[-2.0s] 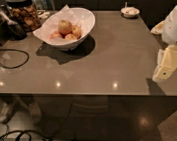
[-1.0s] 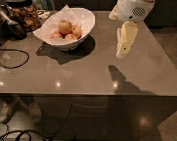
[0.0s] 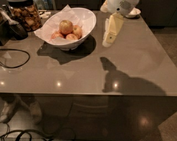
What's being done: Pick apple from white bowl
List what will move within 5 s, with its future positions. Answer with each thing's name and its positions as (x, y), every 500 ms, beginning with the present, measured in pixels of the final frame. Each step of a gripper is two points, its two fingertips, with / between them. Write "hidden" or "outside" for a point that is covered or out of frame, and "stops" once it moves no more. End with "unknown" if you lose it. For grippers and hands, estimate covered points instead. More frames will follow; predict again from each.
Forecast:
robot gripper: (106, 45)/(101, 10) (105, 43)/(103, 9) (99, 39)/(99, 7) (91, 34)/(92, 6) (86, 31)/(86, 4) (81, 29)/(81, 2) (78, 28)/(77, 2) (74, 27)/(75, 3) (71, 27)/(72, 4) (69, 26)/(71, 7) (69, 26)/(71, 9)

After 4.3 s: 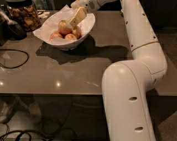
robot gripper: (69, 26)/(71, 6) (69, 26)/(71, 8) (70, 28)/(72, 11) (71, 30)/(74, 14) (71, 32)/(74, 17) (68, 33)/(72, 18) (64, 34)/(67, 19) (61, 34)/(63, 19) (63, 34)/(64, 17) (65, 34)/(65, 16) (67, 35)/(66, 15)

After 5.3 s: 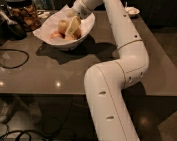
robot gripper: (67, 35)/(67, 15) (67, 35)/(66, 14) (67, 35)/(67, 13) (69, 35)/(68, 11) (69, 35)/(68, 10) (68, 36)/(68, 13) (66, 38)/(67, 16) (65, 37)/(66, 18) (64, 35)/(65, 21) (63, 34)/(64, 22) (63, 34)/(64, 22)

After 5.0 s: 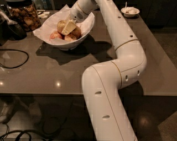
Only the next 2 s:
yellow-red apple: (64, 27) (63, 25) (63, 22) (64, 17) (66, 7)
robot gripper: (63, 34)/(64, 22) (62, 32)/(63, 20) (63, 30)/(63, 17) (64, 24)/(65, 12) (65, 15)/(66, 2)

